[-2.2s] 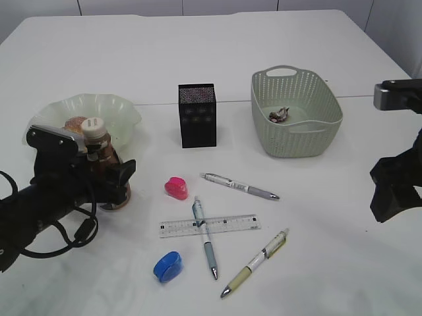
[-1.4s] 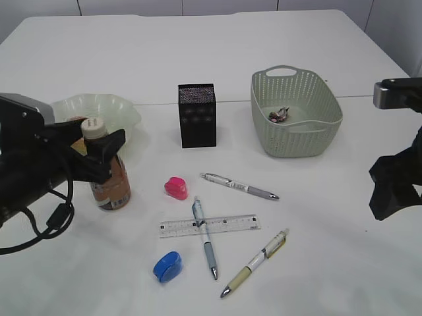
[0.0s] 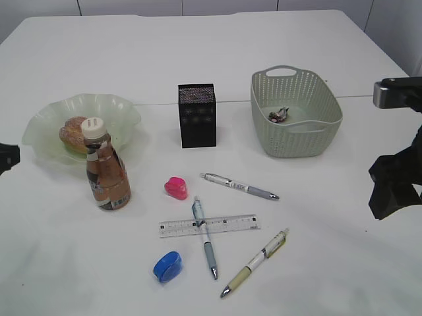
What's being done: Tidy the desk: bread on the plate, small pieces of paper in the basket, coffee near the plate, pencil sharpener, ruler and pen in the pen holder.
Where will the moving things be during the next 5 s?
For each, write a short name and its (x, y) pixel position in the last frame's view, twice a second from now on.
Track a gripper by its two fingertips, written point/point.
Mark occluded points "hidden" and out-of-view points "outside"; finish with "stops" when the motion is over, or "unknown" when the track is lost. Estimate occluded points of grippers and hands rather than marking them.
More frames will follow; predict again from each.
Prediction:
robot's left gripper: outside/(22, 153) outside outside outside/(8, 228) outside/(10, 225) outside/(11, 223) outside/(11, 222) stops
robot's right gripper: (378, 212)/(420, 205) (369, 210)/(411, 205) (320, 226)/(361, 215) (225, 245)/(270, 233) (147, 257)/(197, 247) (146, 243)/(188, 259) (158, 245)/(191, 272) (160, 238)/(193, 262) (158, 243)/(190, 267) (156, 253)/(184, 273) (165, 266)/(180, 277)

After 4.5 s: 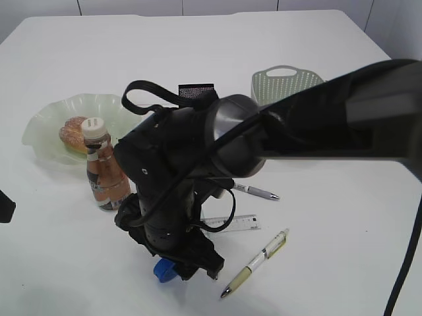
blue pencil sharpener: (167, 267) (169, 272) (165, 267) (180, 206) (203, 149) (203, 118) (197, 95) (192, 77) hidden hidden hidden
robot's left gripper: outside/(11, 219) outside/(11, 219) outside/(11, 219) outside/(11, 221) outside/(10, 223) outside/(6, 233) outside/(5, 237) outside/(4, 238) outside/(3, 243) stops
robot's right gripper: (156, 252)/(184, 273) (164, 265)/(180, 277) (161, 263)/(173, 268) (169, 206)/(182, 206) (198, 145)/(209, 144) (209, 81)/(219, 81) (187, 65)/(196, 65) (187, 72)/(195, 71) (186, 76)/(198, 76) (177, 101)/(192, 100) (182, 136)/(197, 130)

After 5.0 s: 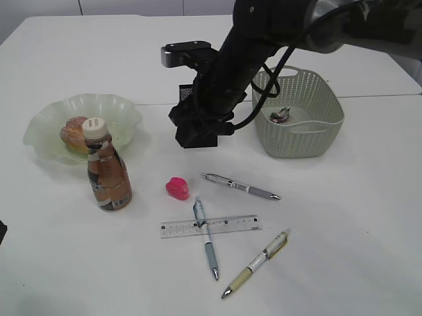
pink pencil sharpener: (176, 188) (176, 188) (176, 188) (176, 188) (178, 189) (179, 189) (179, 189) (180, 190) (186, 177) (198, 128) (202, 88)
robot's left gripper: outside/(2, 243) outside/(0, 244) outside/(0, 243) outside/(3, 237) outside/(5, 232) outside/(5, 233) outside/(4, 233) outside/(4, 234) outside/(3, 236) outside/(0, 237) outside
robot's right gripper: (181, 139)/(195, 133) (164, 162)/(180, 148) (160, 179)/(177, 162) (166, 190)/(183, 174) (167, 190)/(184, 173) (167, 189)/(183, 174) (169, 188)/(182, 176) (172, 188)/(180, 181) (173, 191)/(181, 184) (196, 123)/(205, 120) (198, 68)/(208, 68)

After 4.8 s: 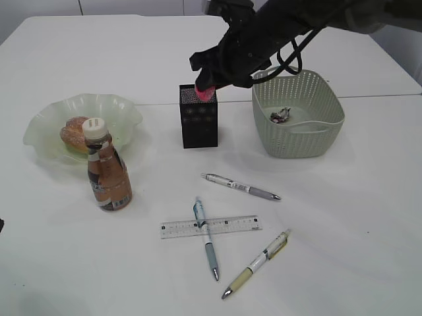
robot's left gripper: outside outside outside outside outside/(1, 232) outside/(1, 230) outside/(1, 225) outside outside stops
robot's right gripper: (199, 87)/(209, 87) (195, 81)/(204, 81) (188, 86)/(206, 87) (204, 98)/(224, 96) (236, 85)/(256, 75) (205, 155)/(209, 130) (194, 193)/(193, 168) (183, 222)/(182, 194) (178, 234)/(178, 206) (179, 239)/(179, 212) (180, 245)/(180, 218)

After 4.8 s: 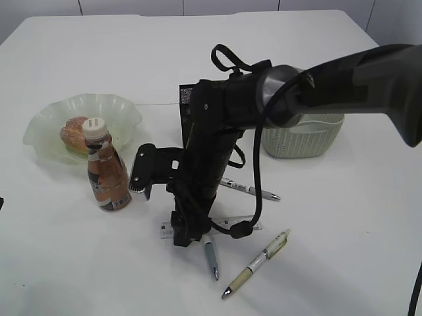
clear plastic ruler: (210, 226) (212, 226) (210, 226) (202, 170) (202, 87) (190, 60) (191, 77) (192, 93) (192, 103) stops
robot's left gripper: outside outside outside/(0, 212) outside outside outside outside stops
robot's right gripper: (179, 242)/(179, 214) (181, 241)/(181, 221) (179, 236)/(179, 221) (172, 175)/(175, 162) (181, 61)/(187, 54) (174, 35)/(182, 30) (173, 23)/(181, 16) (177, 55)/(185, 49) (176, 55)/(189, 49) (200, 59)/(216, 58) (208, 62)/(229, 59)

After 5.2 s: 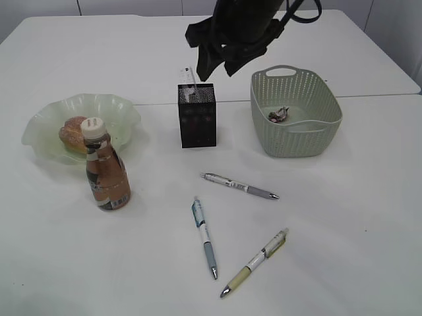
blue and white pen: (205, 237) (205, 237) (205, 237) (205, 237) (205, 237) (205, 237) (205, 237) (204, 233) (203, 227) (202, 173) (205, 98)
robot's right gripper: (202, 73)/(224, 69) (175, 164)/(201, 157) (182, 202)/(204, 197) (185, 220)/(206, 213) (187, 219)/(208, 213) (189, 223)/(209, 217) (189, 223)/(209, 217) (195, 222)/(203, 219) (193, 222)/(199, 219) (187, 164)/(193, 163) (199, 83)/(203, 85)

